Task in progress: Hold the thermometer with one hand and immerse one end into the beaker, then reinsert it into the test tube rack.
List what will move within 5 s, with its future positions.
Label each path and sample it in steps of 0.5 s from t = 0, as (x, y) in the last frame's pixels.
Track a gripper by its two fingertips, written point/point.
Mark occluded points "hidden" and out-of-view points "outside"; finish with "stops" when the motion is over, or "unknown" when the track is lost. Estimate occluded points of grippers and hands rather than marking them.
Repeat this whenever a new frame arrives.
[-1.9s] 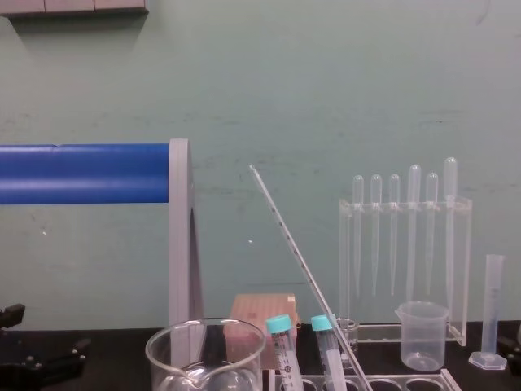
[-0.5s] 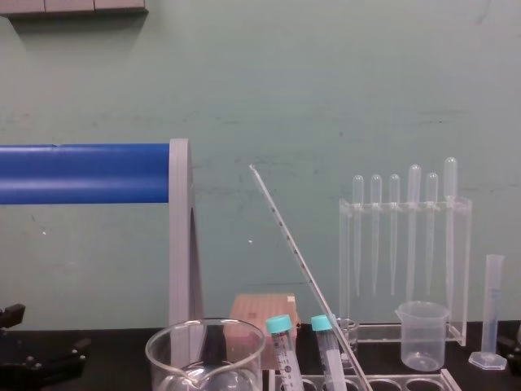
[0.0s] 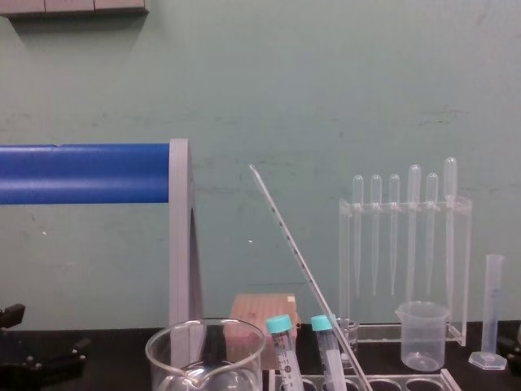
glass thermometer: (335, 326) (335, 326) (335, 326) (335, 326) (335, 326) (335, 326) (335, 326) (336, 326) (342, 283) (351, 178) (353, 69)
right gripper: (500, 345)/(519, 327) (486, 312)/(519, 294) (385, 226)/(423, 208) (285, 247)/(323, 224) (255, 266)/(298, 247) (250, 254)/(293, 238) (250, 246)/(288, 233) (261, 242)/(281, 235) (282, 197)/(288, 196) (310, 90)/(316, 90) (330, 3)/(336, 4)

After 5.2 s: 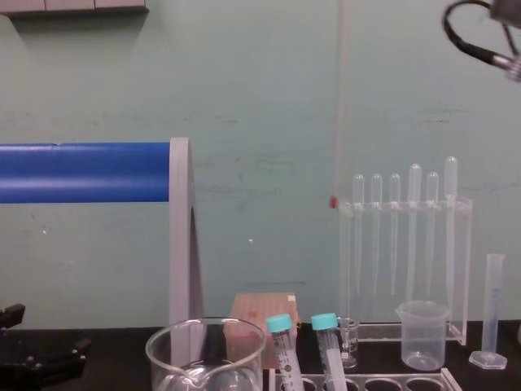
glass thermometer: (343, 20) (208, 59) (191, 191) (199, 266) (201, 279) (201, 282) (201, 283) (199, 284) stops
right gripper: (324, 0)/(330, 0) (182, 0)/(189, 0) (151, 95)/(158, 95) (160, 163)/(166, 162) (162, 177)/(168, 175) (161, 179)/(167, 178) (160, 180)/(166, 178) (156, 182)/(163, 181) (155, 184)/(162, 182) stops

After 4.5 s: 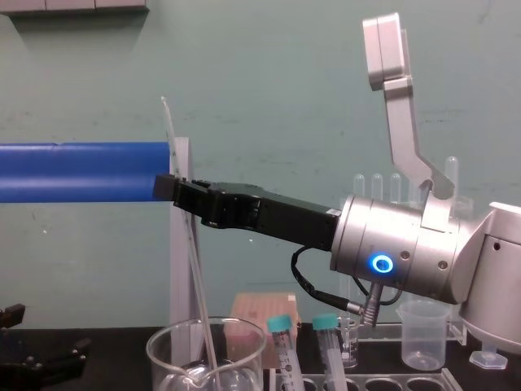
glass thermometer: (199, 287) (200, 288) (201, 289) (200, 292) (200, 295) (200, 295) (199, 294) (199, 294) (198, 290) (202, 222) (267, 50)
right gripper: (155, 187)/(162, 185) (156, 188)/(163, 186) (158, 189)/(164, 188) (156, 191)/(163, 190) (156, 194)/(162, 193) (155, 194)/(162, 193) (154, 194)/(160, 192) (154, 194)/(160, 192) (154, 190)/(160, 189) (163, 137)/(170, 136) (247, 0)/(253, 0)

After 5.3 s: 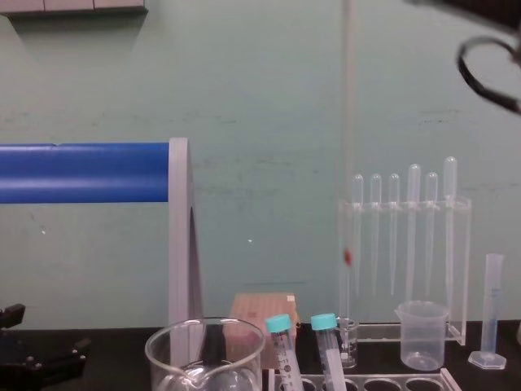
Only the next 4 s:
glass thermometer: (348, 64) (374, 180) (361, 249) (349, 296) (349, 310) (338, 322) stops
right gripper: (326, 0)/(331, 0) (337, 88)/(343, 87) (317, 153)/(322, 152) (297, 204)/(303, 202) (291, 221)/(298, 218) (281, 225)/(298, 217) (288, 193)/(321, 185) (414, 161)/(465, 160) (469, 298)/(516, 303)

